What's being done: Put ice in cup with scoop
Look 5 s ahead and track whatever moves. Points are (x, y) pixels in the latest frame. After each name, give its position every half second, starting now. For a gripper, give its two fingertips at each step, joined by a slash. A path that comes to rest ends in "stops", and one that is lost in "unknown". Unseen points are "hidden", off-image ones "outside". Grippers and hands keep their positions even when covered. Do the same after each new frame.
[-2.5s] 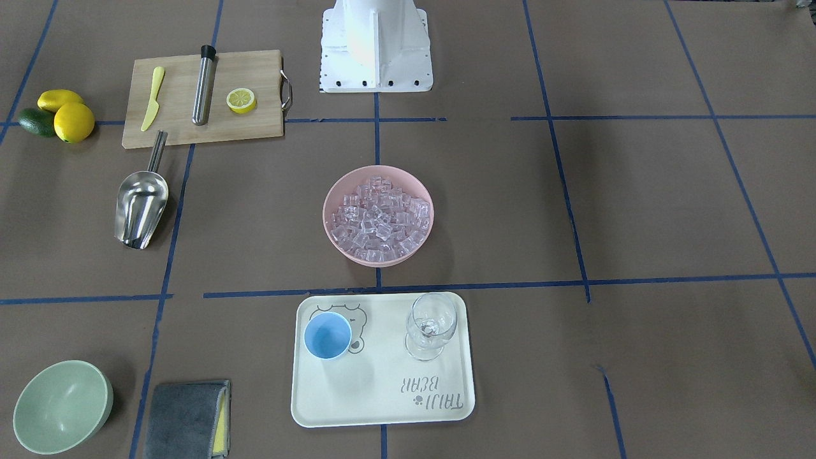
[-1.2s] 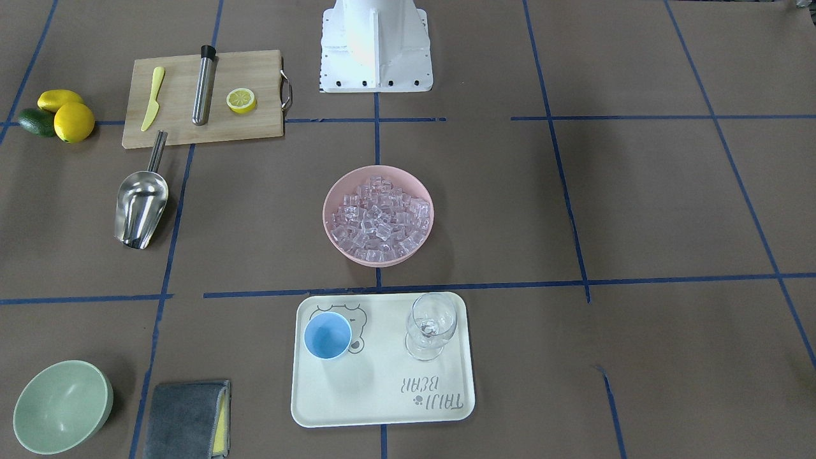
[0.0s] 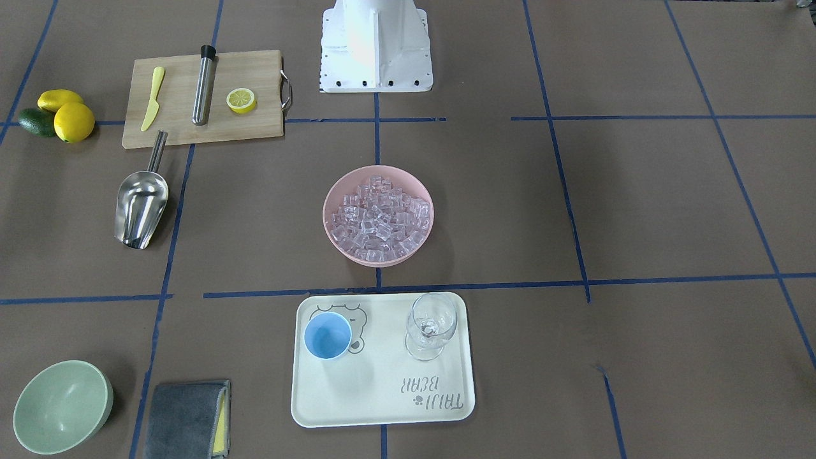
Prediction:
robot's left gripper: outside outside/(814, 227) (666, 253)/(625, 212) (570, 231)/(544, 189) (500, 216)/(483, 177) (451, 209)/(439, 171) (447, 227)/(436, 190) (441, 248)/(429, 209) stops
robot's right gripper: outside outside outside outside outside outside (17, 148)/outside (29, 146)/outside (76, 143)/(27, 152) (139, 147)/(92, 150) (185, 152)/(142, 153)

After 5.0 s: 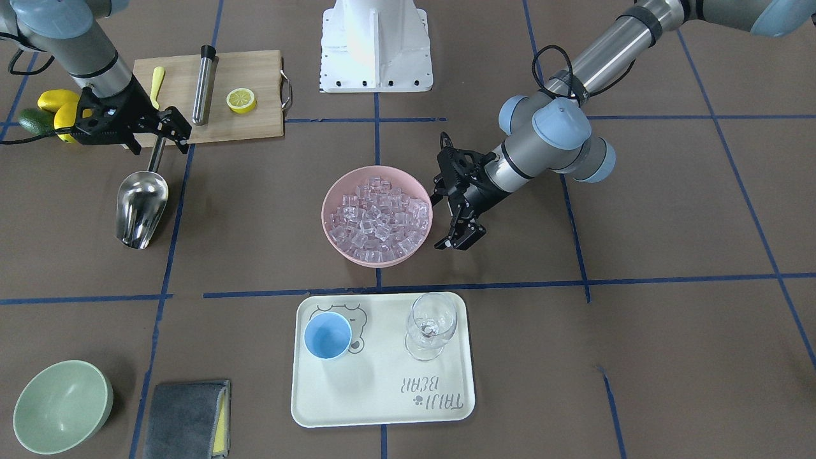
metal scoop: (143, 201) (143, 201) (144, 201) (157, 197) (171, 192) (195, 180) (229, 170) (268, 160) (306, 150) (319, 159) (332, 167)
robot's right gripper: (184, 152)/(141, 153) (183, 158)/(145, 157) (175, 158)/(151, 157) (172, 156)/(162, 155) (181, 148)/(170, 149) (188, 139)/(178, 143) (215, 129)/(205, 135) (239, 101)/(228, 106) (268, 102)/(258, 108) (284, 104)/(275, 110) (303, 116)/(294, 122)

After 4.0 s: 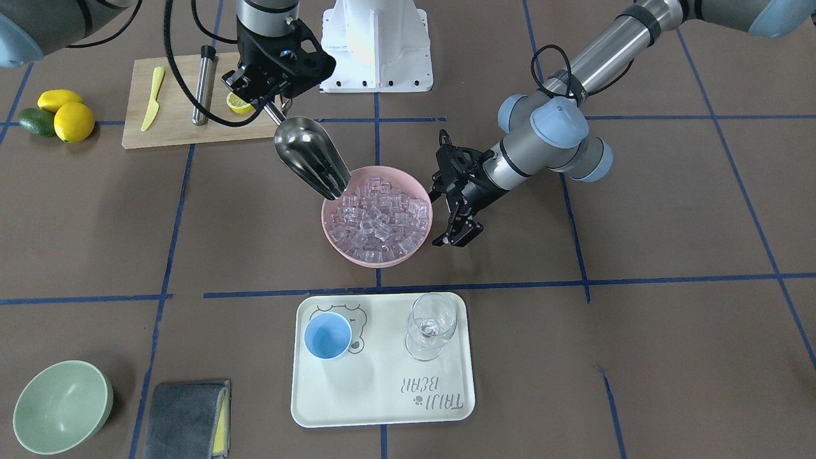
metal scoop: (306, 150) (319, 159) (332, 167) (345, 176) (354, 184) (356, 190) (356, 196) (357, 202) (366, 211) stops
robot's right gripper: (268, 102)/(258, 108) (284, 104)/(275, 110) (303, 116)/(294, 122) (308, 122)/(299, 128) (314, 133)/(306, 139) (314, 142)/(306, 148) (308, 144)/(300, 150) (313, 156)/(305, 162) (324, 168)/(316, 174) (327, 179)/(319, 185) (325, 189)/(318, 195)

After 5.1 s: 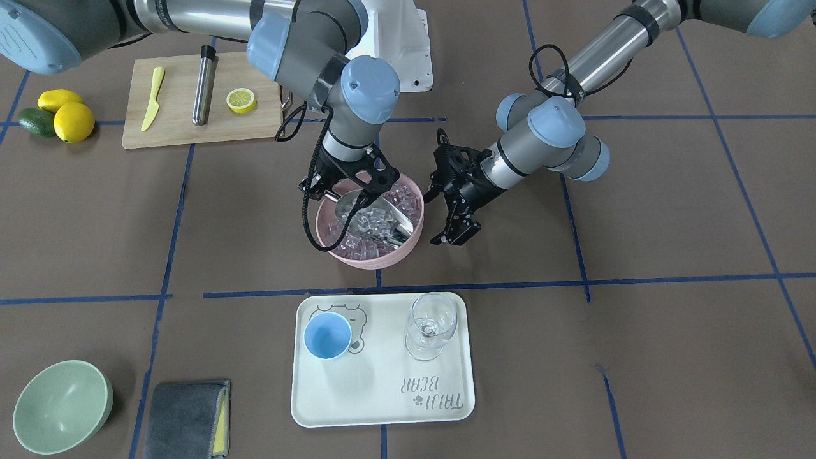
metal scoop: (370, 215) (355, 212) (340, 208) (326, 204) (298, 241) (275, 273) (253, 304) (250, 301) (248, 295) (248, 288) (249, 281)
robot's right gripper: (324, 190)/(317, 196) (324, 185)/(316, 192) (306, 165)/(298, 171) (279, 163)/(269, 169) (247, 190)/(236, 198) (216, 226)/(204, 235) (193, 241)/(181, 251) (183, 233)/(171, 243) (185, 230)/(174, 241) (183, 227)/(172, 238) (187, 215)/(176, 225)

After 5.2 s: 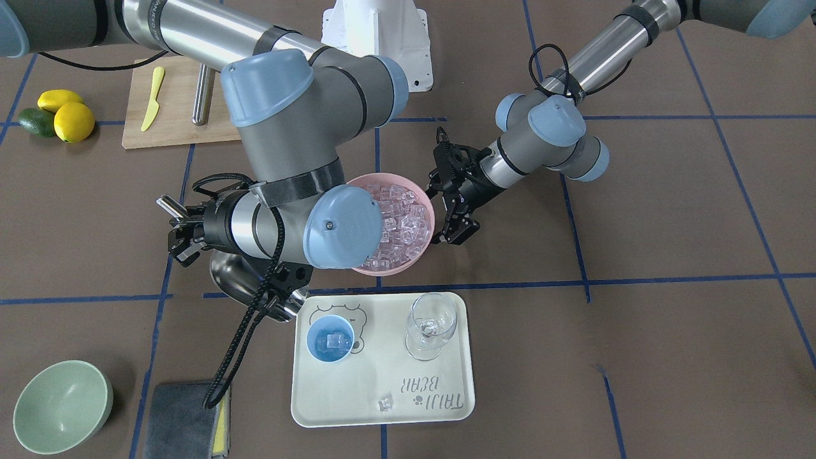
metal scoop: (250, 277) (242, 287) (233, 298) (202, 285) (148, 249) (96, 214) (108, 209) (119, 205) (128, 205) (135, 208) (140, 213)
robot's right gripper: (188, 214)/(177, 224) (187, 214)/(176, 224) (185, 218)/(173, 228) (170, 214)/(154, 221) (134, 167)/(118, 170) (125, 157)/(111, 158) (139, 163)/(127, 163) (144, 158)/(133, 158) (150, 159)/(139, 158) (158, 160)/(147, 160) (170, 160)/(136, 160)

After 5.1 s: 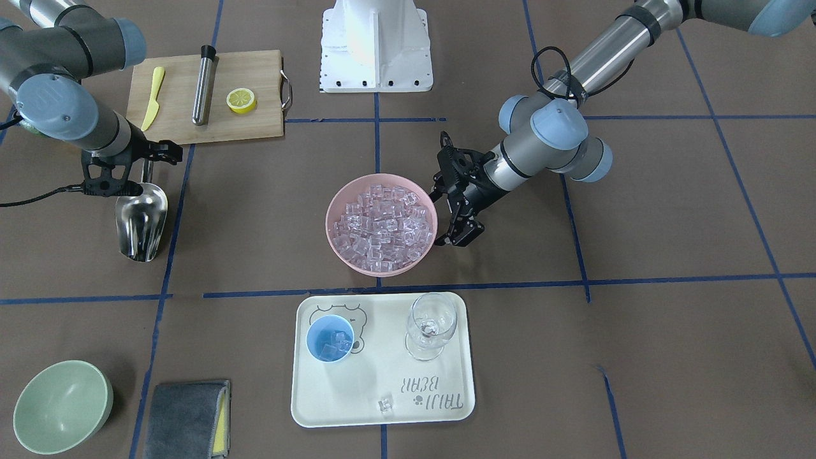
robot's left gripper: (437, 246)/(426, 209) (443, 251)/(431, 213) (479, 265)/(463, 226) (551, 287)/(526, 246) (692, 315)/(650, 274) outside outside outside outside stops
robot's right gripper: (173, 161)/(133, 160) (158, 185)/(107, 184) (62, 198)/(0, 206) outside outside outside outside stops

